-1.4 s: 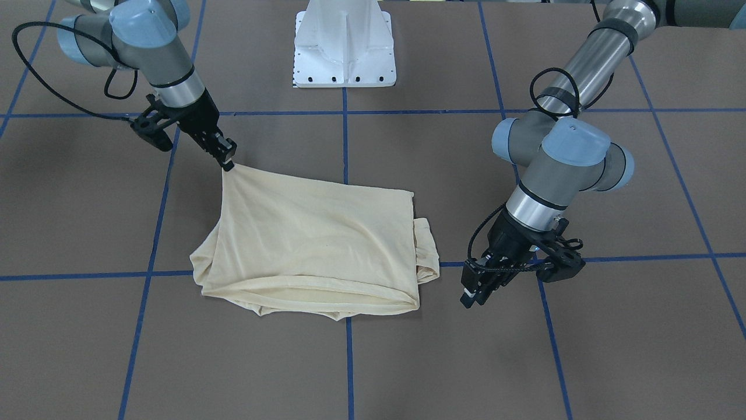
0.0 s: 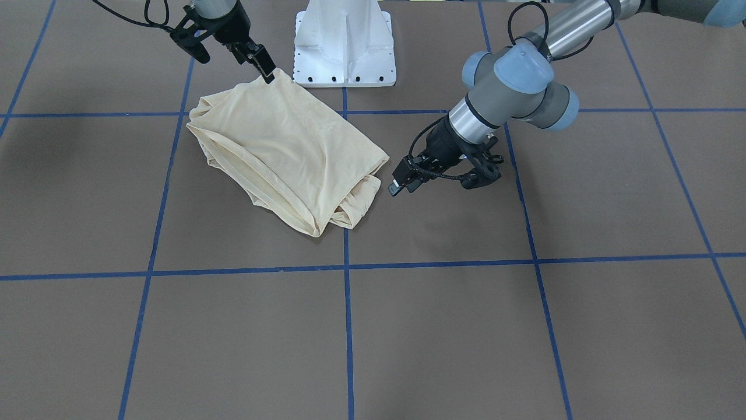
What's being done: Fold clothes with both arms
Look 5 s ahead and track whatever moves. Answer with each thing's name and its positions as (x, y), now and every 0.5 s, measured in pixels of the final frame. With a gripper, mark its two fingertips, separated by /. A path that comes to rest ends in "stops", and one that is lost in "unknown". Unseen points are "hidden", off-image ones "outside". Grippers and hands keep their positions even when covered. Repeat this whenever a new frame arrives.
cream shirt: (289, 154) (289, 154) (289, 154) (289, 154) (289, 154) (292, 156) (312, 180) (335, 209) (353, 231) stops
robot's left gripper: (407, 191)/(391, 194) (393, 173)/(376, 178) (389, 156)/(372, 161) (387, 153)/(370, 158) (384, 155)/(373, 158) (381, 163)/(381, 163) (403, 230)/(403, 230) (421, 305)/(420, 306) (457, 316)/(440, 319) (470, 316)/(452, 319) (470, 314)/(452, 316)
robot's right gripper: (269, 81)/(247, 65) (249, 148)/(224, 127) (228, 183)/(201, 162) (230, 186)/(202, 165) (229, 187)/(201, 165) (228, 187)/(200, 165) (227, 187)/(199, 165) (253, 175)/(223, 156) (308, 151)/(284, 132) (326, 145)/(309, 123) (324, 146)/(310, 124)

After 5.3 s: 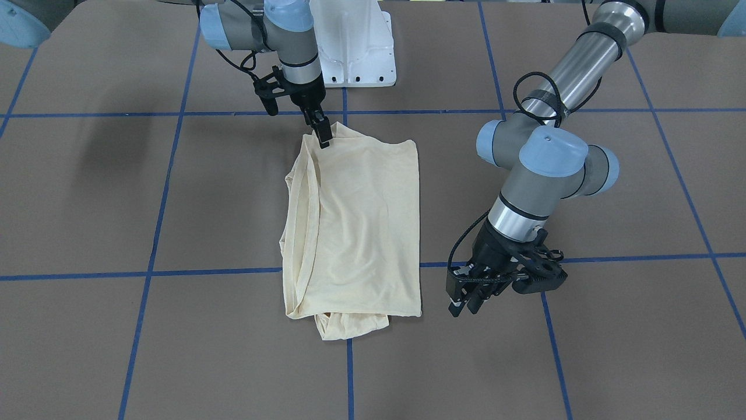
cream shirt: (353, 231) (353, 231) (353, 230) (353, 230) (353, 229) (347, 220) (346, 217) (345, 216) (345, 215) (345, 215) (344, 209)
robot's left gripper: (470, 311)/(453, 314) (473, 310)/(455, 313) (472, 309)/(454, 312) (471, 307)/(454, 310) (468, 278)/(452, 280) (430, 197)/(418, 199) (403, 146)/(392, 149) (395, 130)/(384, 135) (393, 127)/(384, 131) (390, 128)/(390, 128) (380, 103)/(380, 103)
robot's right gripper: (324, 146)/(311, 125) (324, 146)/(312, 127) (323, 148)/(312, 129) (321, 143)/(320, 141) (312, 134)/(311, 133) (304, 122)/(304, 121) (298, 123)/(298, 122) (298, 122)/(297, 121) (298, 121)/(298, 120) (298, 121)/(298, 120) (295, 113)/(295, 112)

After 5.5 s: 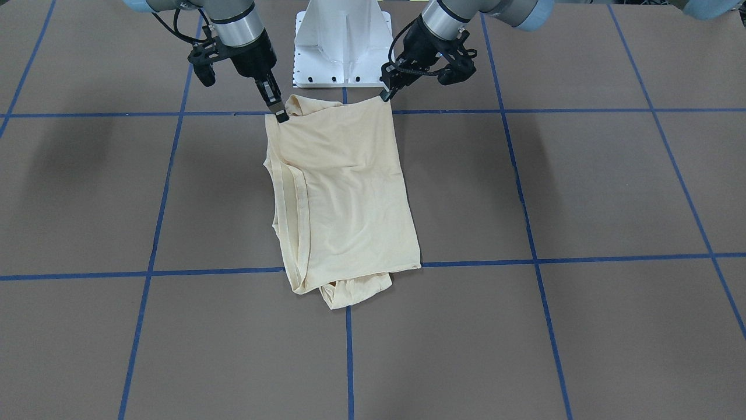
cream shirt: (342, 198) (344, 215) (347, 232) (350, 246) stops
robot's left gripper: (383, 100)/(383, 100) (395, 151)/(395, 151) (412, 214)/(412, 214) (426, 262)/(425, 263) (457, 277)/(433, 286) (493, 280)/(457, 283) (604, 252)/(561, 240) (726, 216)/(678, 199) outside outside outside
robot's right gripper: (285, 121)/(284, 120) (287, 172)/(287, 171) (295, 225)/(295, 223) (301, 282)/(299, 280) (294, 338)/(274, 307) (229, 343)/(199, 312) (69, 314)/(28, 301) outside outside outside outside

